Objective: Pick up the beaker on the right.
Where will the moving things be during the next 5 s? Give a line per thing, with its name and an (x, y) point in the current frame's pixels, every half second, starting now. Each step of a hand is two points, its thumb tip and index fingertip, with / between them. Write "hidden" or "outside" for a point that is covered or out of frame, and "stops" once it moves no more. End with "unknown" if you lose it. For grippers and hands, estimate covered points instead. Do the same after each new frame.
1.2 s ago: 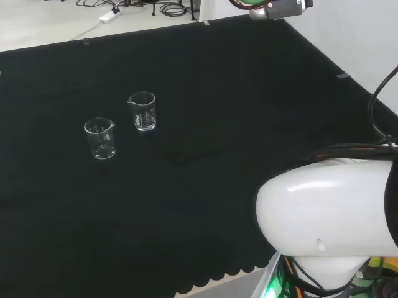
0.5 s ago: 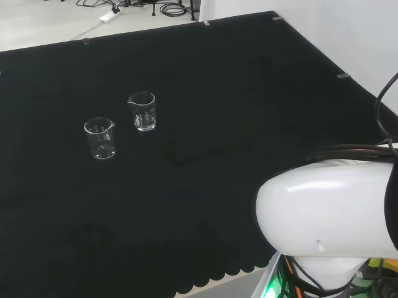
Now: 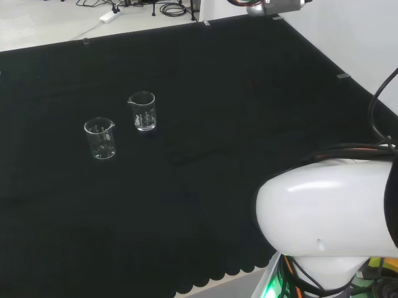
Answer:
white and black robot hand: outside outside outside (204, 28)/(208, 3) (193, 45)/(196, 18) (182, 62)/(185, 34) (171, 77)/(173, 49) (160, 89)/(160, 61) (153, 99)/(151, 72) (147, 108)/(143, 81) (141, 113)/(138, 86)

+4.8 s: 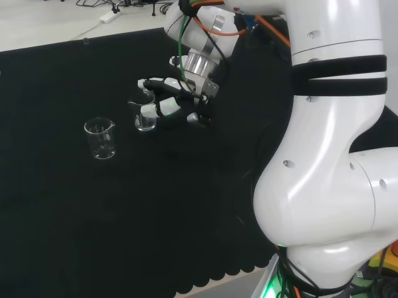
clear glass beaker with liquid: (144, 111) (144, 111) (141, 112) (141, 112) (140, 112) (139, 112) (139, 112) (139, 112) (139, 112) (138, 112) (139, 101)
white and black robot hand: (142, 111)/(139, 84) (140, 115)/(136, 88) (137, 119)/(133, 90) (141, 116)/(137, 89) (139, 116)/(135, 89) (137, 116)/(133, 89) (134, 115)/(129, 88) (132, 116)/(127, 89) (132, 116)/(127, 94) (129, 114)/(130, 99) (129, 104)/(130, 87)

